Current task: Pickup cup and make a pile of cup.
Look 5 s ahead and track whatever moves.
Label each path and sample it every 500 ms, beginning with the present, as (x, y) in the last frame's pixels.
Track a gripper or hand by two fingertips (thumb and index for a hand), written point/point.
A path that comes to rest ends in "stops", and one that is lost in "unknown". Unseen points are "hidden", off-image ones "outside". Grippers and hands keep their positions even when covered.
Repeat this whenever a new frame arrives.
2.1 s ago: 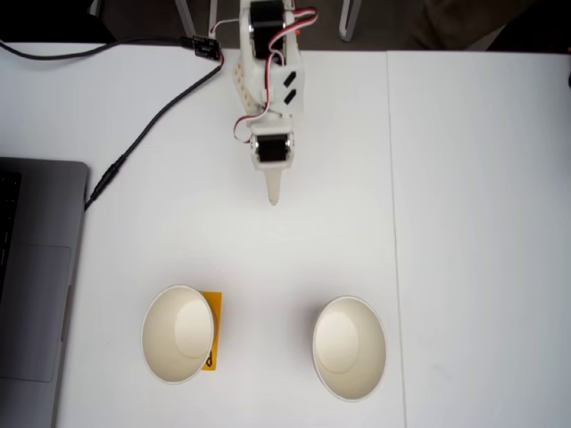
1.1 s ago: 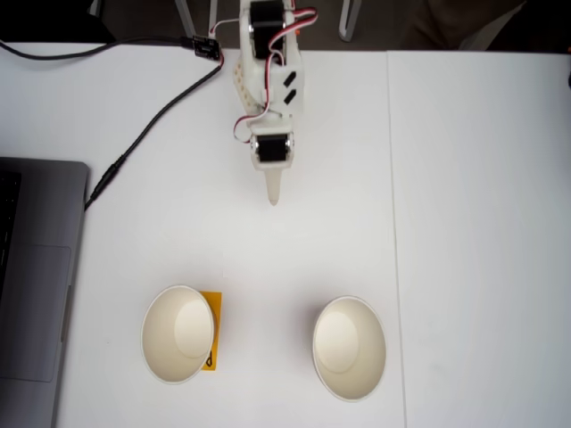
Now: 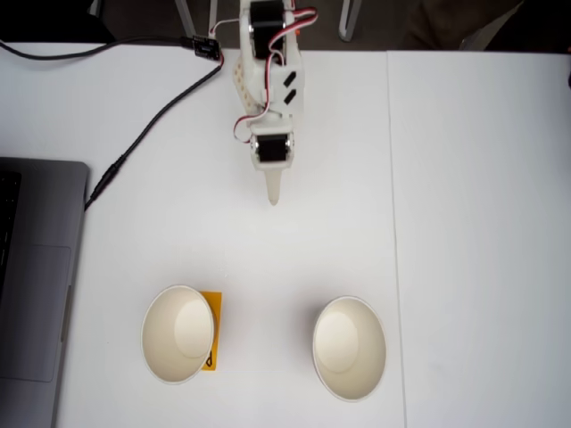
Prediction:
white robot gripper: (274, 204)/(274, 201) (274, 204)/(274, 201) (274, 204)/(274, 201) (274, 204)/(274, 201) (274, 204)/(274, 201) (274, 224)/(274, 220) (275, 243)/(275, 239) (219, 272)/(220, 267) (161, 300)/(183, 269) (156, 324)/(181, 282) (152, 336)/(178, 290)

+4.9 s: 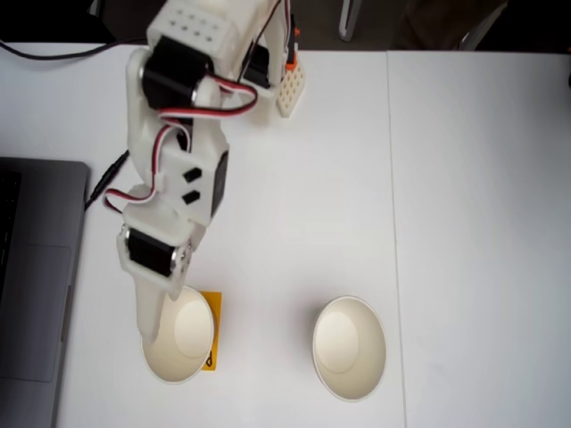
white robot gripper: (147, 344)/(175, 299) (171, 304)/(192, 255) (169, 318)/(191, 259) (175, 321)/(194, 265) (178, 324)/(196, 269) (175, 337)/(194, 279) (179, 335)/(196, 281) (172, 357)/(191, 297) (177, 348)/(191, 297) (186, 314)/(192, 297) (188, 303)/(190, 297)

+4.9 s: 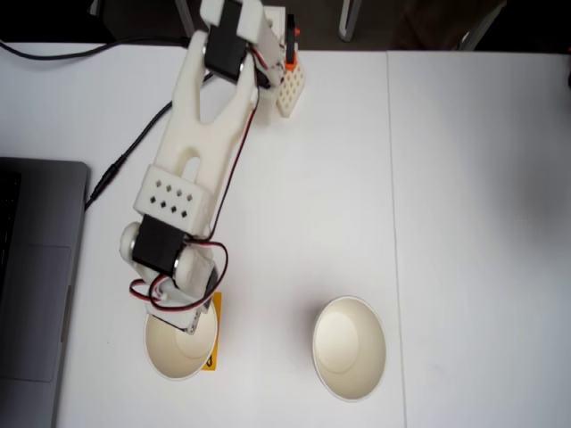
brown paper cup with white interior and yellow note: (181, 332) (171, 335) (179, 344) (233, 341) (293, 324) (340, 303) (366, 292) (362, 295) (361, 300) (360, 305) (357, 312)
white robot gripper: (190, 302)/(192, 297) (180, 304)/(182, 298) (190, 305)/(191, 300) (238, 296)/(238, 291) (288, 278)/(288, 273) (326, 259)/(325, 254) (347, 249)/(346, 245) (343, 256)/(342, 251) (343, 262)/(342, 258) (346, 269)/(344, 264) (346, 277)/(344, 272)

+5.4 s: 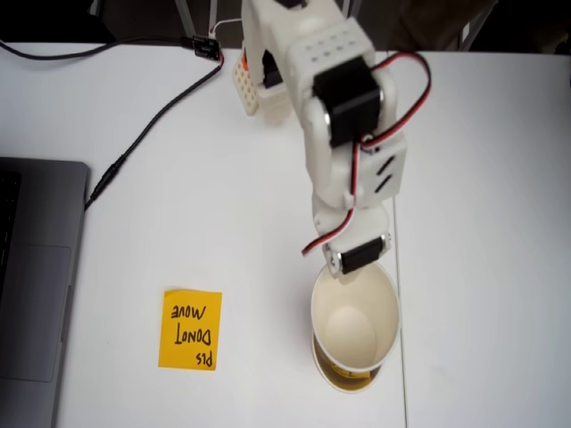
brown paper cup with white interior and yellow note: (355, 318) (352, 341) stops
white robot gripper: (345, 284)/(344, 278) (361, 329)/(343, 277) (363, 333)/(343, 277) (325, 310)/(313, 257) (288, 286)/(283, 236) (276, 254)/(274, 210) (270, 212)/(269, 190) (268, 192)/(268, 186) (269, 192)/(269, 187) stops

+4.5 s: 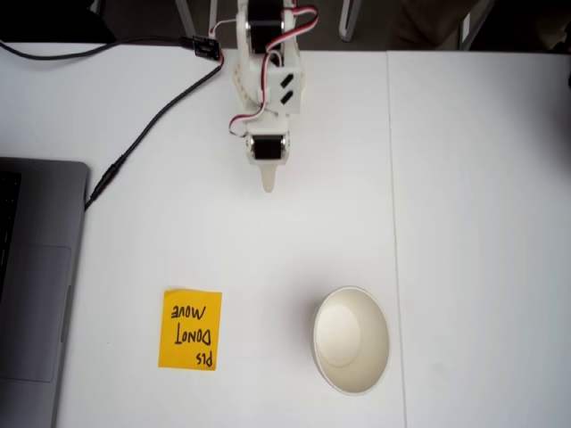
human hand: outside outside outside (534, 88)/(532, 95) (481, 12)/(485, 23) outside outside outside outside outside outside

